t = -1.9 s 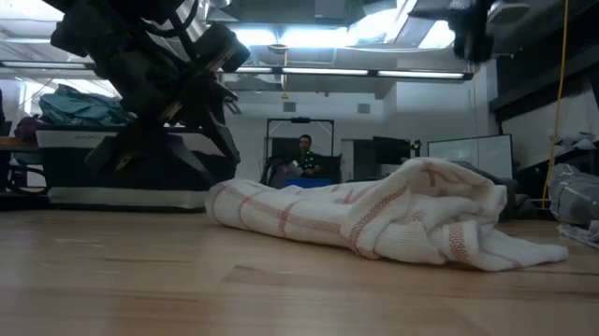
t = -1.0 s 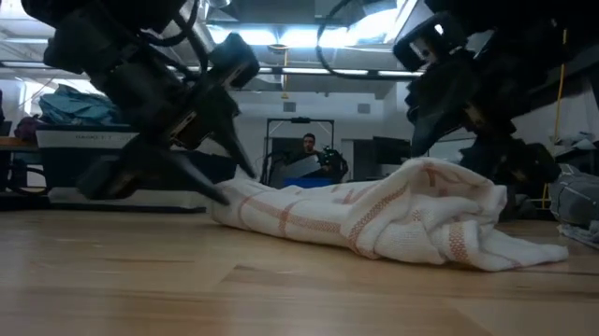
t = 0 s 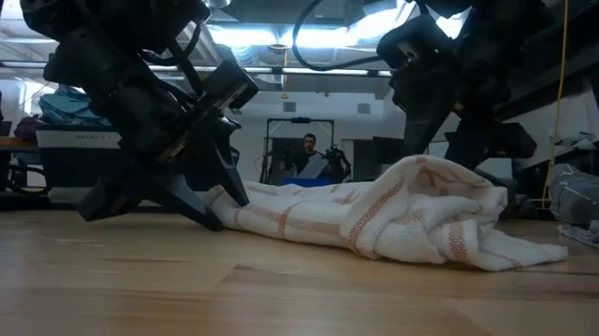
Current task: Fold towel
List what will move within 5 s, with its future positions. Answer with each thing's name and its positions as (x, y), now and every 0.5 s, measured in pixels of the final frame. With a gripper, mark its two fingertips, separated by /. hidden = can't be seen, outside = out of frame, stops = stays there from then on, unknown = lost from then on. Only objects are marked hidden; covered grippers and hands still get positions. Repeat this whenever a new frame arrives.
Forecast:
left gripper: (222, 230)/(247, 205) (222, 230)/(247, 205) (222, 230)/(246, 206) (223, 231)/(245, 207) (223, 231)/(246, 207) (223, 231)/(246, 207) (223, 231)/(246, 207) (237, 189)/(256, 164) (231, 200)/(253, 175) (193, 219)/(221, 194) (213, 229)/(241, 205)
right gripper: (433, 194)/(399, 176) (437, 194)/(401, 176) (435, 193)/(399, 175) (430, 191)/(394, 172) (430, 191)/(394, 172) (430, 191)/(394, 172) (427, 191)/(392, 173) (431, 192)/(399, 175) (443, 194)/(413, 177) (444, 200)/(411, 183) (433, 205)/(404, 190)

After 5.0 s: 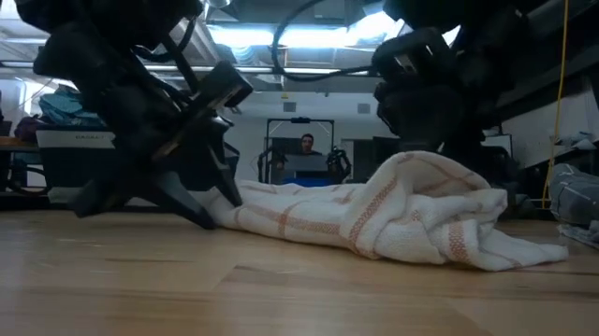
white towel with red stripes: (388, 214) (387, 212) (377, 211) (352, 161) (347, 117) (372, 82) (398, 47) (455, 23) (508, 9) (543, 33) (570, 50)
left gripper: (213, 229)/(241, 205) (229, 230)/(256, 204) (241, 223)/(255, 214) (247, 167)/(258, 159) (262, 115)/(271, 108) (289, 69)/(297, 62) (315, 23)/(324, 16) outside outside outside (543, 9)/(547, 4)
right gripper: (433, 205)/(404, 190) (404, 206)/(387, 195) (390, 197)/(382, 189) (395, 148)/(387, 140) (406, 105)/(398, 98) (427, 71)/(419, 64) (447, 37)/(440, 30) outside outside outside outside

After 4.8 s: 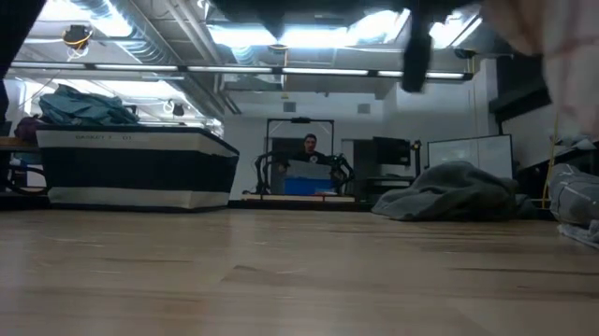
white towel with red stripes: (564, 47) (578, 55) (582, 95) (575, 165) (572, 168) stops
folded gray striped towels: (576, 205) (576, 205) (576, 209) (575, 217) stops
left gripper: (524, 5)/(530, 0) (571, 16)/(573, 10) (594, 69)/(595, 62) (580, 164)/(582, 156) (553, 186)/(559, 164) outside outside outside outside outside outside

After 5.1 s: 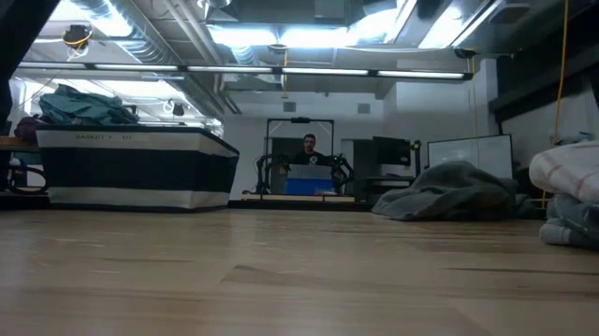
white towel with red stripes: (571, 171) (571, 171) (571, 171) (571, 171) (571, 171) (571, 171) (571, 172) (573, 179) (570, 178) (571, 186) (566, 189)
left gripper: outside outside outside outside outside (155, 49)/(166, 24) (160, 52)/(172, 27) (166, 58)/(177, 34) (170, 60)/(182, 36) (173, 61)/(186, 39) (183, 49)/(196, 20)
right gripper: outside outside outside outside outside outside outside outside outside (597, 180)/(597, 173) (597, 163)/(591, 156)

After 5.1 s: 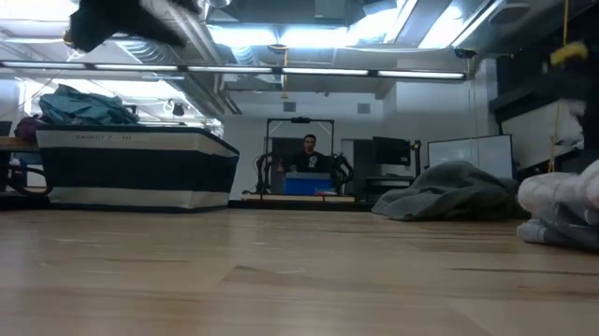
left gripper: (185, 45)/(199, 13) (331, 43)/(334, 38) (555, 79)/(557, 68) (560, 118)/(563, 108) (566, 156)/(569, 147) (571, 194)/(576, 187) (490, 133)/(496, 125) (410, 71)/(416, 64) (329, 9)/(337, 3) (287, 23)/(295, 10) (270, 28)/(278, 13)
right gripper: (596, 158)/(588, 150) (564, 144)/(552, 141) (560, 141)/(548, 138) (559, 142)/(547, 139) (558, 144)/(546, 141) (558, 146)/(546, 142) (524, 140)/(510, 138) (490, 134)/(474, 134) (457, 128)/(438, 131) (424, 154)/(413, 155) (409, 178)/(401, 179)

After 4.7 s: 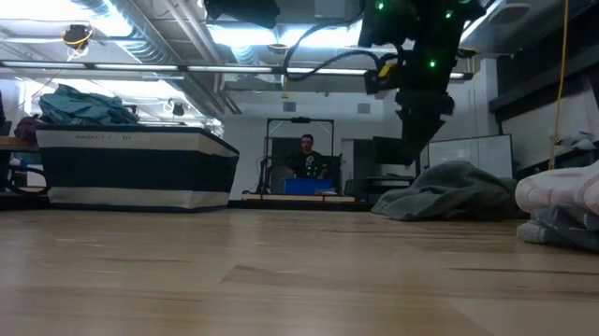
dark gray waffle towel: (455, 194) (455, 194) (455, 194) (455, 194) (454, 194) (443, 189) (408, 147) (385, 138) (381, 135) (389, 131) (399, 131)
left gripper: (270, 28)/(278, 13) (270, 28)/(278, 13) (270, 29)/(279, 13) (271, 29)/(279, 13) (271, 29)/(279, 13) (270, 27)/(278, 12) outside outside (211, 82)/(221, 82) (220, 154)/(237, 149) (243, 183)/(259, 179)
right gripper: (411, 164)/(403, 165) (408, 188)/(399, 189) (406, 211)/(395, 212) (403, 217)/(394, 218) (402, 219)/(395, 219) (402, 171)/(395, 171) (392, 32)/(384, 32) outside outside outside outside

